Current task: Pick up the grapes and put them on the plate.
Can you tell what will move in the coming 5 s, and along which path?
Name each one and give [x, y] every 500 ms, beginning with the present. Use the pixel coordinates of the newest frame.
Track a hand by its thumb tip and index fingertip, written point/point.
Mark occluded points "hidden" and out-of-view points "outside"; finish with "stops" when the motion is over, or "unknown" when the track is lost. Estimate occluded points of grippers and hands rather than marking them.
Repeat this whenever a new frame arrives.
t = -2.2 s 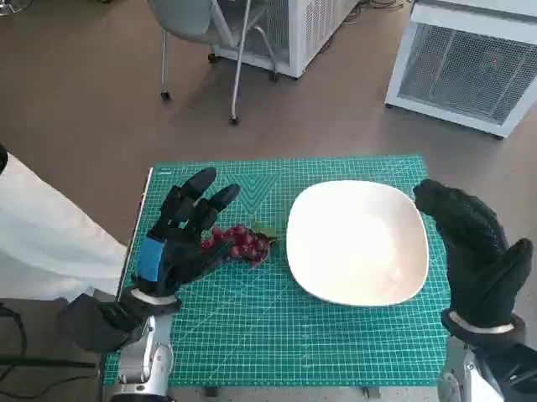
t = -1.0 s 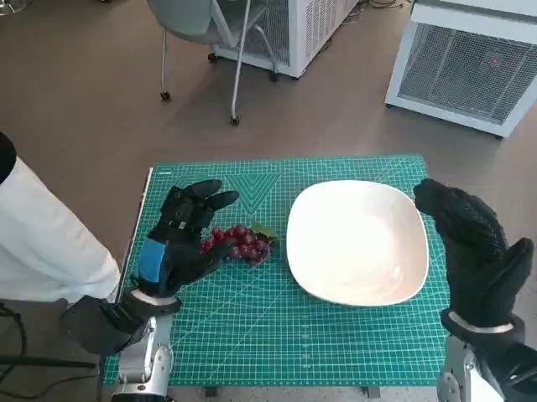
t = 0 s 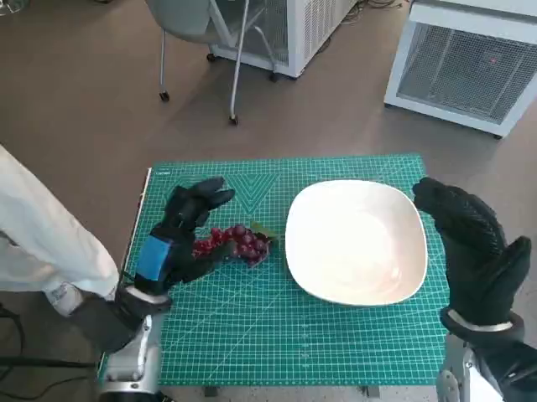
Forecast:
left black robot hand: [233, 244]/[233, 193] [225, 267]/[236, 190] [226, 275]/[246, 208] [231, 271]/[252, 214] [235, 266]/[255, 209] [237, 262]/[256, 207] [239, 258]/[256, 212] [240, 255]/[255, 217] stops

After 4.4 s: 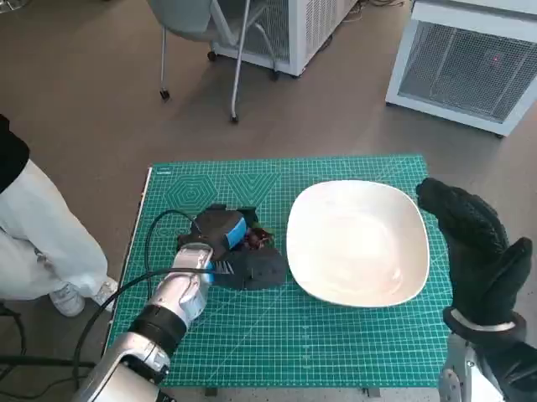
bunch of red grapes: [236, 243] [235, 243] [235, 242] [235, 238] [233, 227] [227, 212] [227, 209] [270, 218] [310, 216] [350, 215] [373, 214]
left black robot hand: [240, 251]/[254, 217] [240, 251]/[254, 217] [239, 251]/[254, 216] [239, 246]/[254, 212] [238, 236]/[255, 203] [232, 223]/[252, 186] [232, 220]/[254, 181] [273, 229]/[296, 188] [312, 229]/[341, 189] [352, 229]/[387, 189] [376, 229]/[414, 188]
right black-gloved robot hand: [525, 240]/[425, 183] [526, 240]/[425, 183] [526, 240]/[425, 183] [526, 240]/[425, 183] [527, 239]/[425, 182] [527, 240]/[425, 181] [524, 239]/[424, 181] [528, 237]/[426, 179] [531, 242]/[430, 182] [535, 248]/[434, 185] [535, 252]/[437, 187]

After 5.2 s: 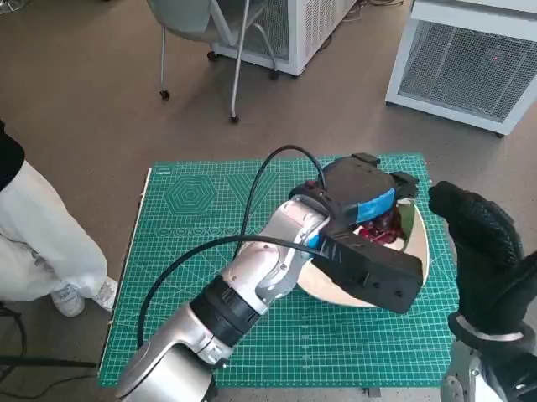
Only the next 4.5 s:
bunch of red grapes: [371, 214] [361, 228] [365, 263] stops
left black robot hand: [376, 229]/[415, 188] [369, 245]/[404, 203] [373, 247]/[410, 195] [335, 225]/[354, 158] [298, 208]/[304, 132] [271, 215]/[275, 145] [243, 223]/[246, 159] [225, 228]/[227, 167] [222, 230]/[223, 169] [222, 232]/[223, 170]
right black-gloved robot hand: [535, 252]/[438, 187] [535, 254]/[439, 188] [535, 253]/[439, 186] [535, 251]/[436, 186] [535, 249]/[432, 186] [533, 246]/[430, 184] [530, 244]/[428, 181] [526, 241]/[425, 180] [523, 238]/[423, 180] [523, 237]/[423, 180]

